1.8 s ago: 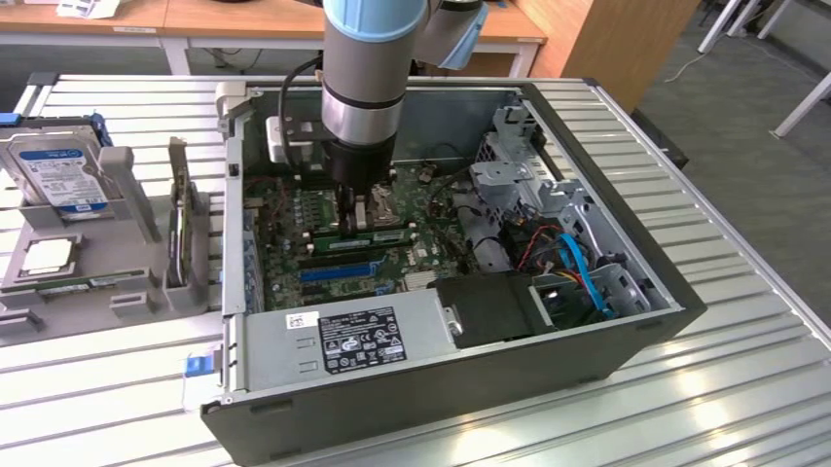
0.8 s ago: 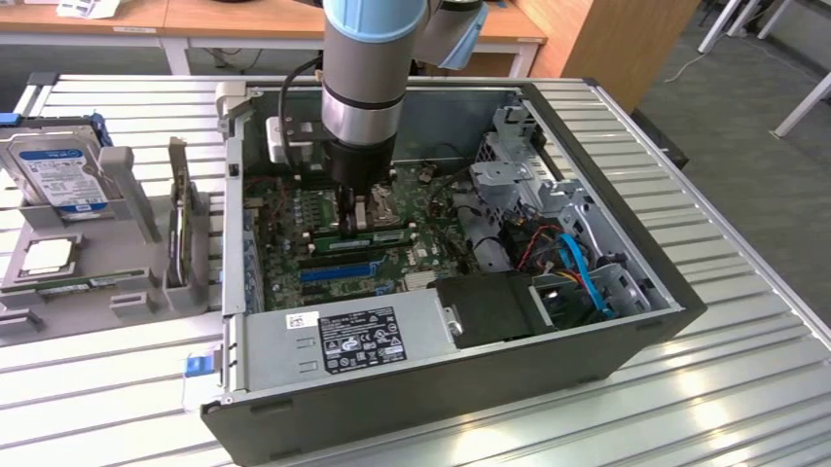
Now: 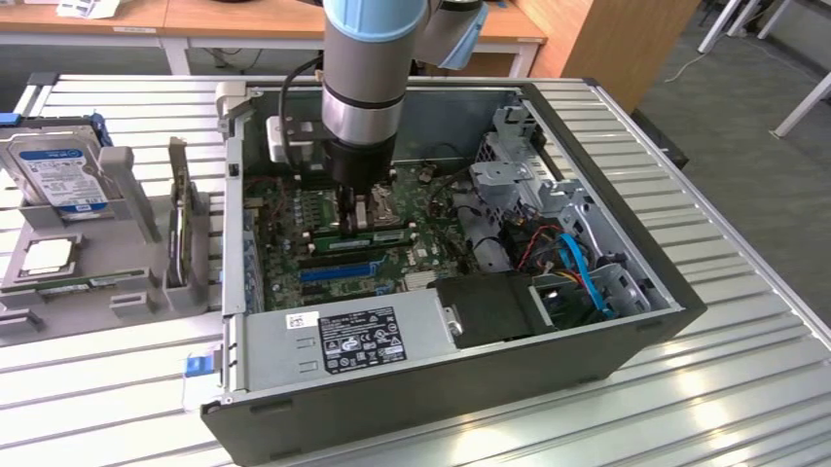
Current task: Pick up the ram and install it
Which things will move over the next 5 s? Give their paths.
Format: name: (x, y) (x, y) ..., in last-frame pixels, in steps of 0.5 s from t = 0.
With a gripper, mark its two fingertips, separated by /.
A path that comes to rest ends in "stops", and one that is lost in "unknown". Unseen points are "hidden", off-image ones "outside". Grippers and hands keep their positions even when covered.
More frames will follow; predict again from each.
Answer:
black robot gripper: (348, 236)/(348, 232) (348, 232)/(348, 228) (349, 228)/(349, 224) (349, 224)/(349, 221) (349, 221)/(349, 217) (349, 215)/(349, 211) (350, 210)/(350, 206) (351, 204)/(351, 200) (351, 200)/(351, 196) (351, 195)/(351, 191) (352, 190)/(352, 186)

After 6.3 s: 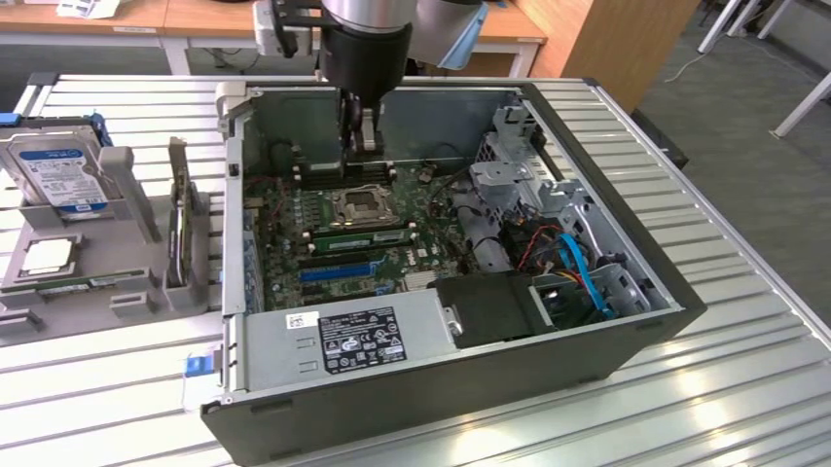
black robot gripper: (353, 175)/(353, 171) (353, 171)/(353, 167) (353, 168)/(353, 165) (353, 167)/(353, 163) (353, 167)/(353, 163) (359, 167)/(359, 163) (365, 167)/(365, 163) (371, 167)/(371, 163) (376, 167)/(376, 163) (380, 167)/(380, 163) (384, 167)/(384, 163)

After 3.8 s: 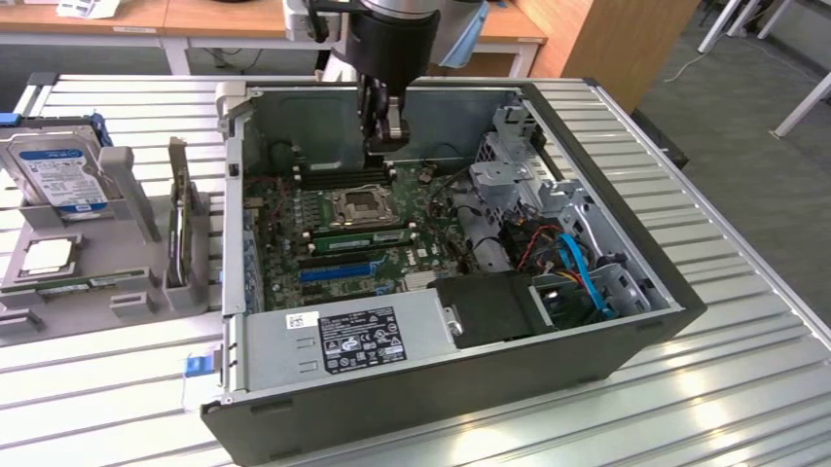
black robot gripper: (374, 167)/(374, 163) (378, 167)/(378, 163) (382, 167)/(382, 163) (386, 167)/(386, 163) stops

